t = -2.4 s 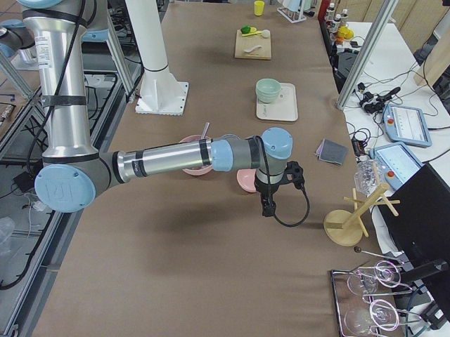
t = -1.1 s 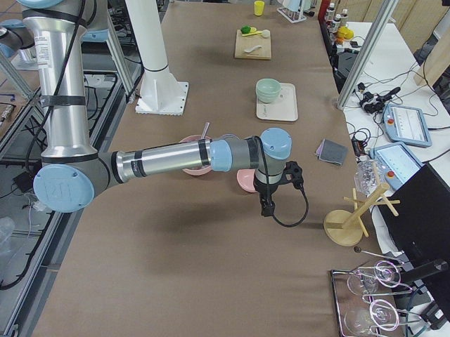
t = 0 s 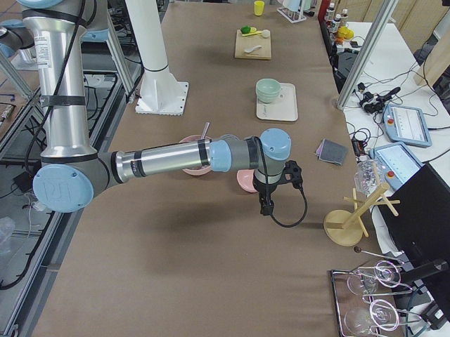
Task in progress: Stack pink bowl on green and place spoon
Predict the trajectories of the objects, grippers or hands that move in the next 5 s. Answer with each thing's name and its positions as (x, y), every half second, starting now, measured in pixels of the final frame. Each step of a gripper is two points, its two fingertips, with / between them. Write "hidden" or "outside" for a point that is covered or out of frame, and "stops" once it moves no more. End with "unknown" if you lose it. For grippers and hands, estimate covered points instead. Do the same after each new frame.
small pink bowl: (250, 180) (250, 180) (250, 180) (250, 180) (250, 180) (250, 180) (250, 180) (250, 180) (255, 160) (264, 124) (273, 88)
robot's left gripper: outside outside outside outside outside/(252, 1) (252, 10)/(252, 15) (252, 19)/(253, 25) (251, 21)/(252, 27) (251, 25)/(253, 31) (256, 30)/(259, 37) (257, 36)/(261, 42)
robot's right gripper: (258, 190)/(263, 212) (258, 187)/(264, 210) (257, 186)/(263, 208) (254, 186)/(260, 207) (255, 181)/(259, 202) (259, 184)/(261, 203) (255, 184)/(257, 201) (254, 187)/(254, 196) (258, 176)/(258, 177) (272, 130)/(272, 130) (271, 95)/(271, 95)

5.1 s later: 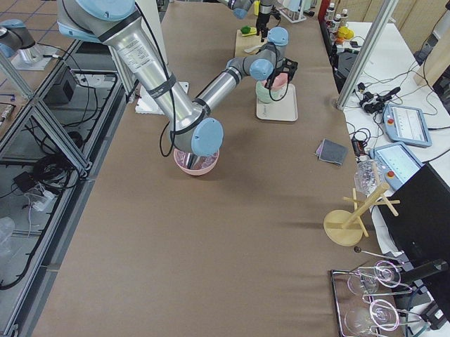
white spoon: (252, 49) (252, 49) (252, 49) (252, 49) (252, 49) (252, 49) (250, 49) (250, 50) (259, 57) (265, 68) (271, 79)
robot's left gripper: (257, 36)/(261, 43) (257, 38)/(261, 44) (257, 38)/(261, 44) (255, 41)/(260, 47) (253, 42)/(258, 48) (252, 45)/(256, 51) (253, 49)/(254, 50) (254, 51)/(254, 51) (263, 58)/(264, 58) (274, 69)/(274, 69) (274, 75)/(276, 77)
robot's right gripper: (270, 89)/(270, 90) (267, 83)/(267, 83) (265, 85)/(265, 86) (266, 87)/(266, 88) (266, 86)/(265, 89) (271, 78)/(267, 89) (273, 75)/(268, 89) (275, 76)/(270, 90) (279, 93)/(274, 109) (279, 116)/(275, 133) (277, 123)/(273, 140)

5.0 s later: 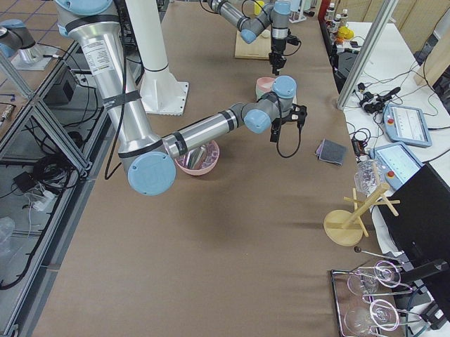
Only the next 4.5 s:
robot's left gripper: (274, 75)/(276, 76) (266, 55)/(274, 59) (261, 32)/(264, 36) (257, 13)/(256, 19) (256, 1)/(253, 6) outside/(253, 4) outside/(250, 2) outside stops
robot's right gripper: (277, 122)/(273, 140) (278, 125)/(274, 143) (279, 148)/(278, 168) (274, 179)/(279, 200) (271, 195)/(277, 217) (268, 197)/(275, 220) (268, 197)/(275, 219) (267, 197)/(273, 220) (265, 201)/(272, 224) (266, 207)/(273, 229)

